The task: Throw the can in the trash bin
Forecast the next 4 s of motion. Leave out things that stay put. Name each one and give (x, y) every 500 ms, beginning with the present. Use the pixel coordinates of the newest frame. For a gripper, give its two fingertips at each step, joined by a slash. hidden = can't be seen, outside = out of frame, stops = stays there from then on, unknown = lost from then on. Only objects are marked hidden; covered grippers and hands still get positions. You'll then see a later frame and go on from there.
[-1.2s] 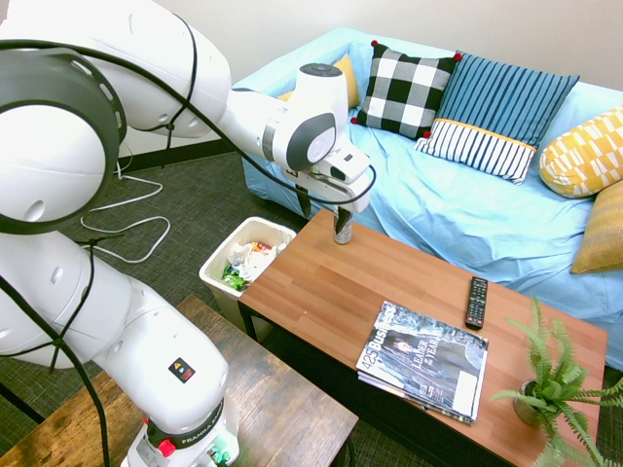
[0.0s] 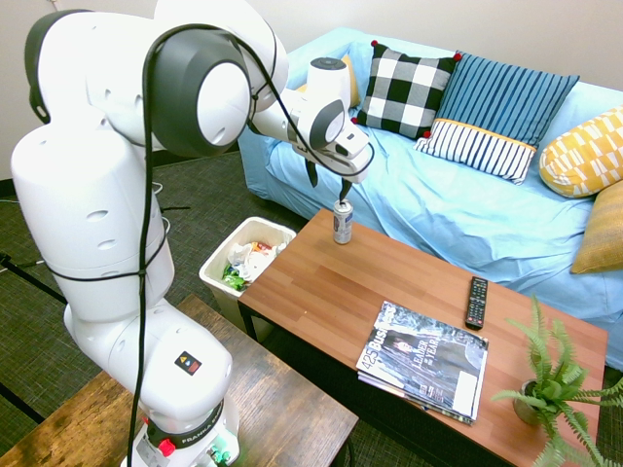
silver drink can: (343, 222) (343, 222) (343, 222) (343, 222) (343, 222) (334, 209) (294, 187) (255, 200) (243, 214)
gripper: (343, 199)/(319, 186) (349, 208)/(328, 195) (354, 218)/(335, 205) (354, 221)/(335, 208) (355, 220)/(337, 207) (355, 209)/(343, 201) (301, 176)/(286, 172) (254, 189)/(240, 186) (250, 206)/(236, 204)

